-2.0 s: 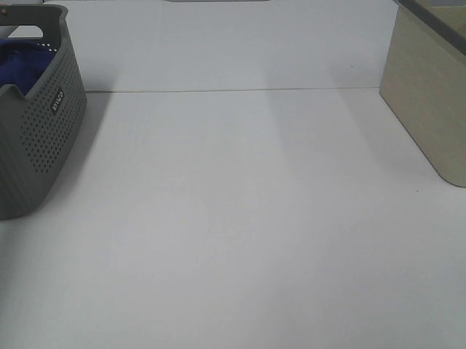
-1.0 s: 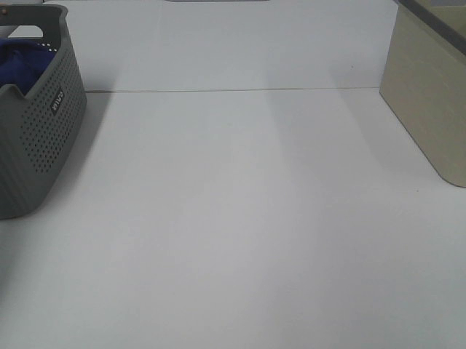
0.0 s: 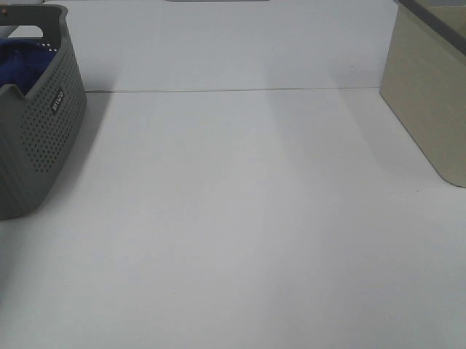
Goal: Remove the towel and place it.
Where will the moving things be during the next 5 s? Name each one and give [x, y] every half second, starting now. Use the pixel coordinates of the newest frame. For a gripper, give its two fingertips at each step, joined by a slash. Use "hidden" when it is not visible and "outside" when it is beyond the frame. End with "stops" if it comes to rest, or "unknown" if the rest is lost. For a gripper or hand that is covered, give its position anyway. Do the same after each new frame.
blue towel: [18, 69] [18, 69] [20, 67] [30, 38] [64, 43] [89, 52] [102, 55] [124, 55] [123, 60] [122, 61] [127, 61]
right gripper: outside outside outside outside [433, 191]/[463, 164] [350, 109]/[377, 81] [293, 99]/[310, 71] [221, 75]/[234, 45] [183, 80]/[205, 43] [169, 93]/[195, 59] [179, 85]/[187, 76]

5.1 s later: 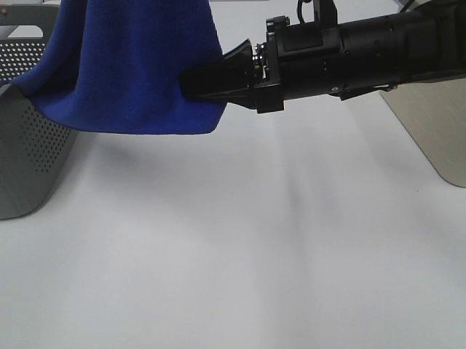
blue towel: [128, 61] [140, 51] [156, 33] [212, 51] [262, 70] [244, 69] [235, 65] [235, 52] [234, 38] [233, 43] [232, 47]
right gripper: [180, 84]/[186, 78] [214, 79]/[218, 73] [293, 10]/[297, 6] outside outside outside outside outside outside outside outside

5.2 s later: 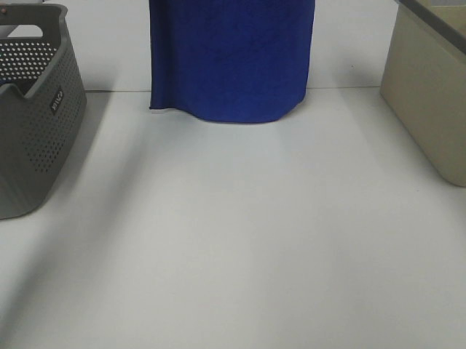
blue towel: [232, 49] [236, 49] [240, 49] [248, 52] [240, 59] [246, 71] [229, 75] [215, 84] [227, 136] [229, 207] [225, 252]
right gripper: outside outside outside outside outside outside outside outside [403, 116]/[409, 124] [415, 208]/[423, 214] [428, 300]/[437, 305]

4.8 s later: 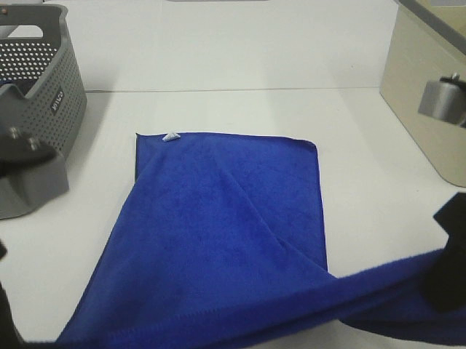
left gripper: outside outside outside outside outside outside outside outside outside [86, 204]/[140, 229] [109, 166]/[158, 182]
right gripper: [428, 300]/[437, 305] outside outside outside outside outside outside outside [370, 347]/[415, 347] [359, 203]/[399, 215] [351, 156]/[386, 167]

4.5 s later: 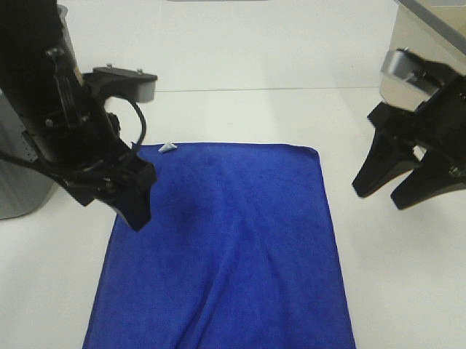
left gripper: [86, 204]/[140, 229] [111, 164]/[160, 178] [136, 124]/[180, 128] [122, 140]/[164, 144] [105, 153]/[148, 154] [105, 159]/[147, 160] [112, 158]/[154, 158] [130, 158]/[171, 158] [145, 157]/[183, 158] [148, 157]/[182, 157] [155, 156]/[177, 158]
right gripper: [358, 193]/[398, 206] [351, 154]/[385, 164] [343, 114]/[373, 123] [334, 129]/[363, 137] [329, 146]/[358, 154] [327, 154]/[356, 161] [321, 156]/[349, 162] [304, 158]/[332, 160] [294, 158]/[322, 156] [297, 157]/[317, 154] [307, 158]/[313, 157]

